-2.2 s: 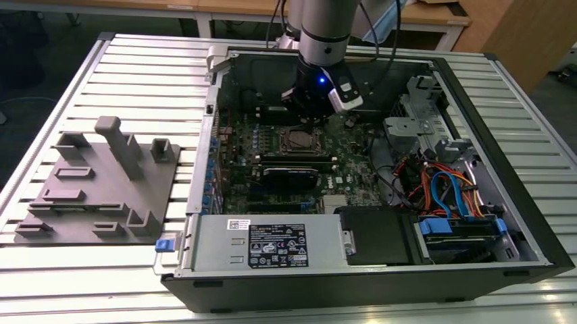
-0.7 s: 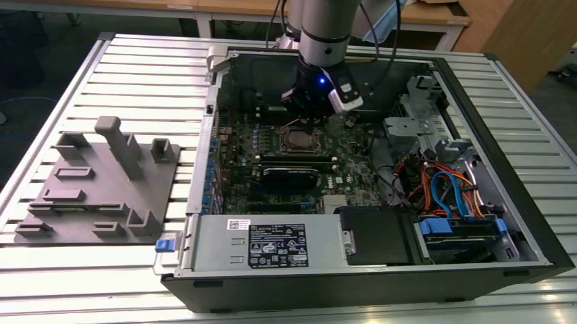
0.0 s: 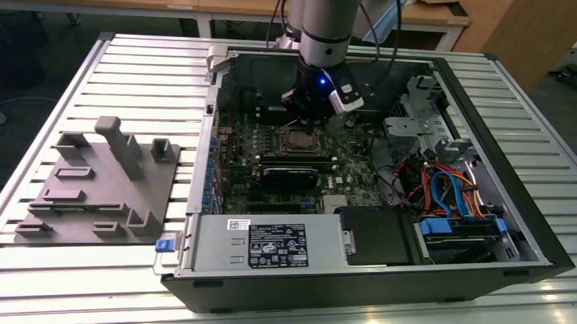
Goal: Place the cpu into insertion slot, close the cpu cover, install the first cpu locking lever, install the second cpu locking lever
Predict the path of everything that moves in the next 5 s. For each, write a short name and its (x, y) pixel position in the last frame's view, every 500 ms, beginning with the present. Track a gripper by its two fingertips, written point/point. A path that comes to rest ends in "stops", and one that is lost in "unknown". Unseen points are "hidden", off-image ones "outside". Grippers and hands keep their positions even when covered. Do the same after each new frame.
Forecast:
gripper: (307, 136)/(307, 136) (308, 134)/(308, 134) (306, 134)/(306, 134) (300, 135)/(300, 135) (295, 134)/(295, 134) (294, 132)/(294, 132) (294, 129)/(294, 129) (294, 128)/(294, 128) stops

